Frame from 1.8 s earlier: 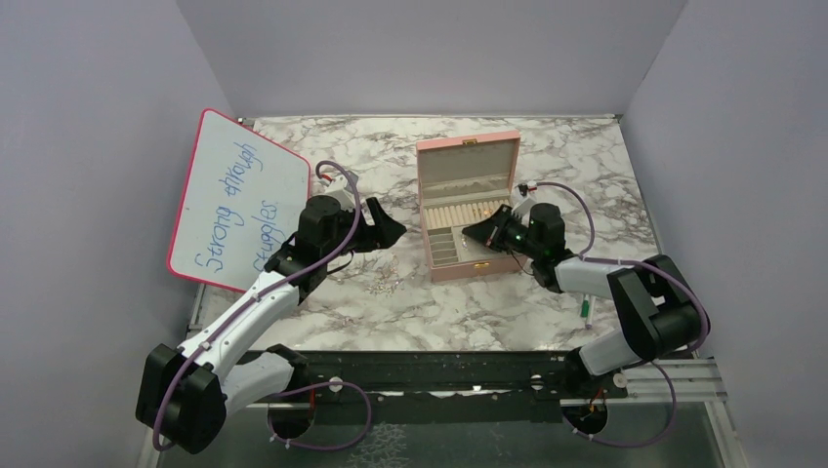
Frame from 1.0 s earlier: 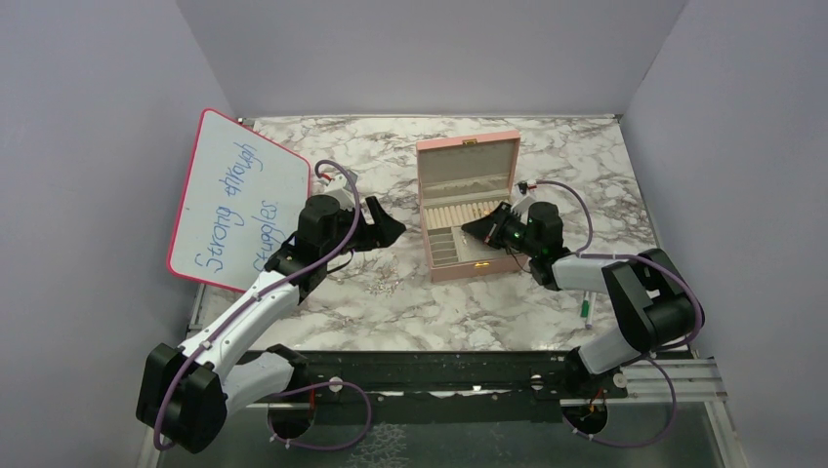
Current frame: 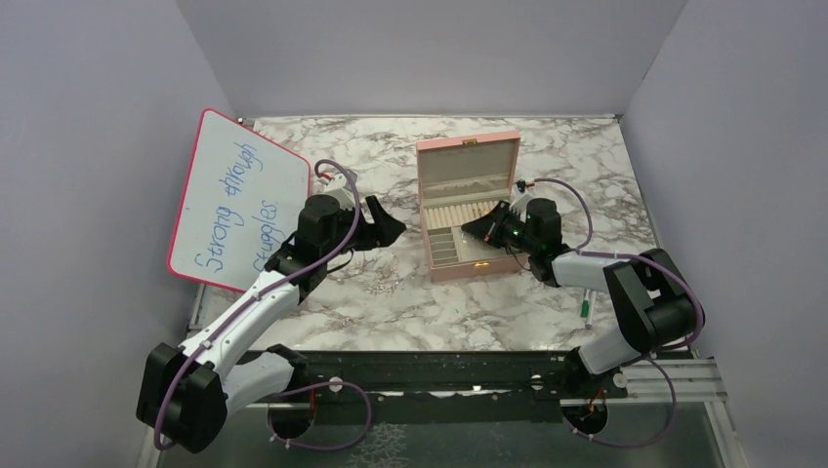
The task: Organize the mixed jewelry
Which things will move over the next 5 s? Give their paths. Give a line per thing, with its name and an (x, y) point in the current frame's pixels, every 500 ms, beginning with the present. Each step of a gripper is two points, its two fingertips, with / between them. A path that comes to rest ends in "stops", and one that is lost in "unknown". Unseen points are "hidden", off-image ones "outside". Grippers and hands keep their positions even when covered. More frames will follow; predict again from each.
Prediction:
robot's left gripper: (381, 227)/(404, 225) (380, 227)/(403, 224) (380, 227)/(403, 224) (380, 227)/(403, 224) (380, 227)/(403, 224) (380, 227)/(403, 225) (360, 255)/(386, 248) (340, 308)/(359, 298) (347, 318)/(358, 311) stops
robot's right gripper: (464, 226)/(464, 226) (464, 226)/(464, 226) (464, 227)/(464, 227) (462, 224)/(466, 225) (463, 227)/(464, 227) (462, 226)/(463, 227) (467, 212)/(471, 213) (471, 229)/(475, 229) (472, 235)/(476, 235) stops

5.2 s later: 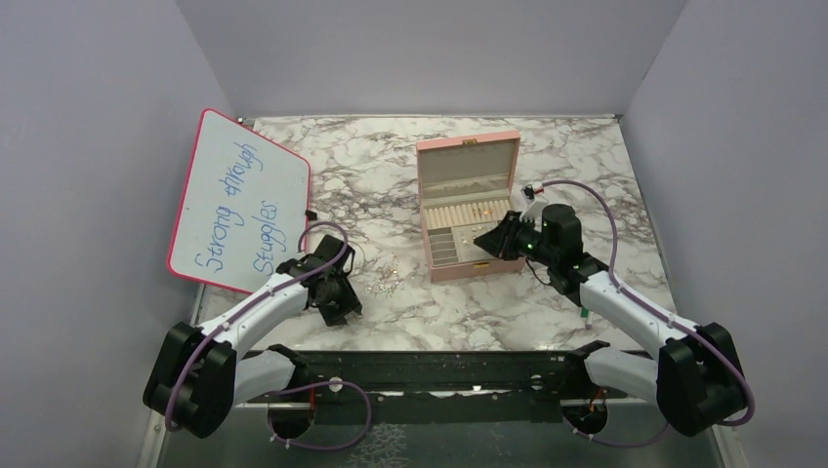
small gold earring: (345, 319) (348, 317) (347, 314) (364, 294) (392, 265) (401, 253) (400, 255) (402, 252) (398, 262) (397, 275) (406, 288)
robot's left gripper: (348, 319)/(359, 312) (344, 314)/(352, 309) (344, 308)/(344, 308) (362, 288)/(362, 288) (394, 258)/(394, 258) (401, 248)/(401, 248) (401, 249)/(401, 249) (392, 251)/(404, 244) (394, 259)/(405, 245) (400, 254)/(406, 242) (404, 254)/(405, 251)
robot's right gripper: (476, 240)/(479, 240) (477, 241)/(479, 241) (477, 241)/(479, 241) (474, 242)/(481, 241) (432, 271)/(442, 261) (394, 262)/(403, 252) (397, 254)/(398, 253) (400, 250)/(400, 250) (398, 256)/(398, 256) (396, 267)/(396, 267) (396, 269)/(396, 269)

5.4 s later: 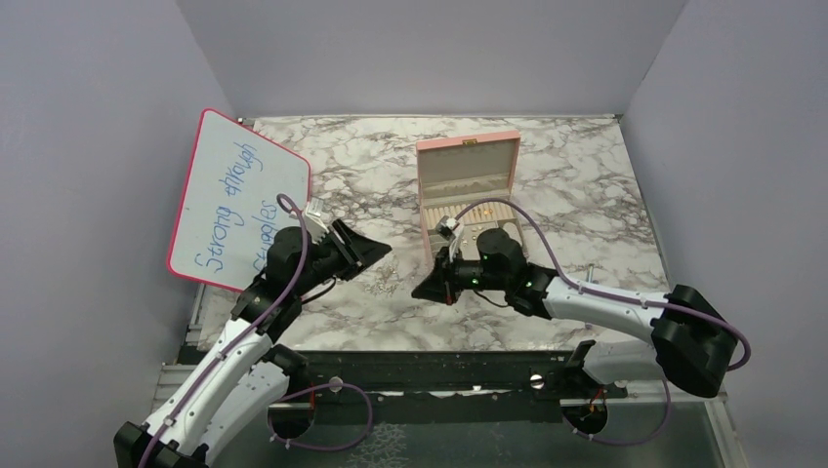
small gold earring: (413, 299) (444, 327) (455, 328) (462, 328) (462, 328) (462, 328) (459, 328) (453, 321) (421, 288) (423, 286) (427, 302)
robot's left gripper: (384, 253)/(391, 247) (373, 267)/(384, 260) (371, 276)/(383, 270) (372, 275)/(384, 269) (371, 277)/(385, 269) (371, 279)/(384, 272) (370, 280)/(384, 273) (370, 280)/(384, 272) (380, 259)/(394, 252) (394, 244)/(401, 240) (398, 246)/(403, 244)
robot's right gripper: (413, 293)/(413, 293) (442, 322)/(442, 322) (457, 329)/(463, 325) (455, 319)/(466, 314) (456, 323)/(466, 320) (455, 322)/(460, 320) (454, 321)/(457, 320) (447, 309)/(447, 309) (421, 281)/(421, 281) (423, 277)/(423, 277) (427, 294)/(427, 294)

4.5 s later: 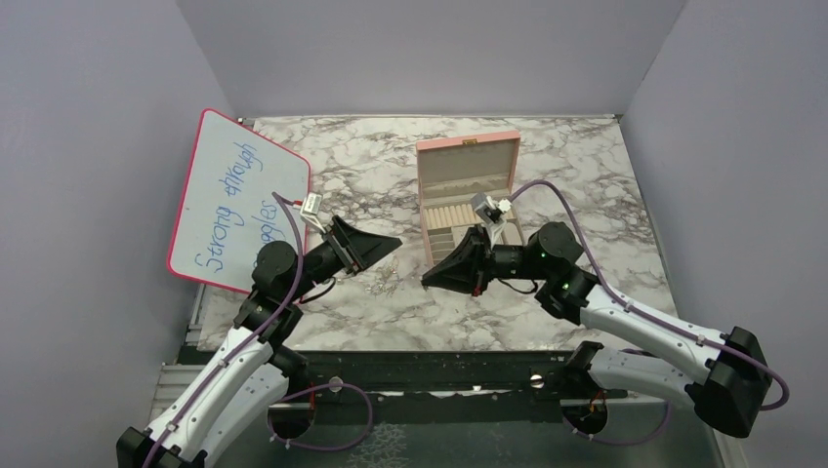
small gold earring: (423, 286) (427, 302) (436, 317) (439, 319) (422, 278) (418, 248) (417, 247) (420, 250) (430, 253) (440, 254) (440, 261)
robot's left gripper: (394, 244)/(401, 240) (398, 246)/(403, 244) (404, 250)/(410, 250) (406, 250)/(413, 253) (399, 252)/(405, 258) (402, 243)/(407, 259) (417, 239)/(420, 252) (424, 251)/(424, 251) (431, 240)/(431, 240) (440, 252)/(440, 252) (440, 251)/(440, 251)
robot's right gripper: (423, 277)/(423, 277) (427, 294)/(427, 294) (437, 315)/(437, 315) (439, 317)/(439, 317) (416, 266)/(416, 266) (417, 238)/(417, 238) (415, 234)/(415, 234) (415, 233)/(415, 233) (435, 227)/(438, 228) (443, 225)/(450, 232) (444, 236)/(449, 246)

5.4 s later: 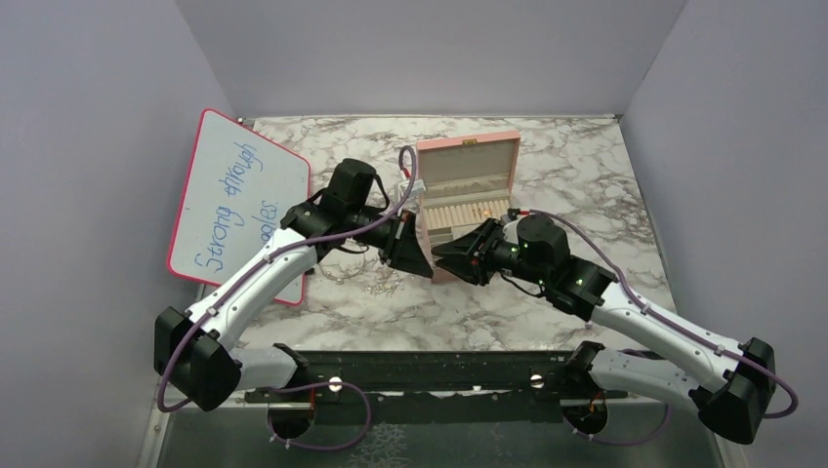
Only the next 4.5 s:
small gold earring: (433, 278) (432, 287) (431, 296) (431, 297) (431, 294) (430, 293) (436, 281) (441, 270) (444, 264) (446, 259)
robot's left gripper: (434, 273)/(434, 273) (432, 292)/(432, 292) (431, 298)/(431, 298) (431, 300)/(431, 300) (431, 301)/(431, 301) (431, 301)/(431, 301) (431, 300)/(432, 302) (422, 277)/(431, 301) (413, 248)/(432, 261) (432, 248)/(440, 253)
robot's right gripper: (434, 250)/(436, 260) (427, 269)/(432, 280) (428, 275)/(434, 286) (425, 280)/(431, 289) (425, 283)/(430, 291) (426, 287)/(427, 290) (428, 283)/(428, 283) (451, 258)/(451, 258) stops

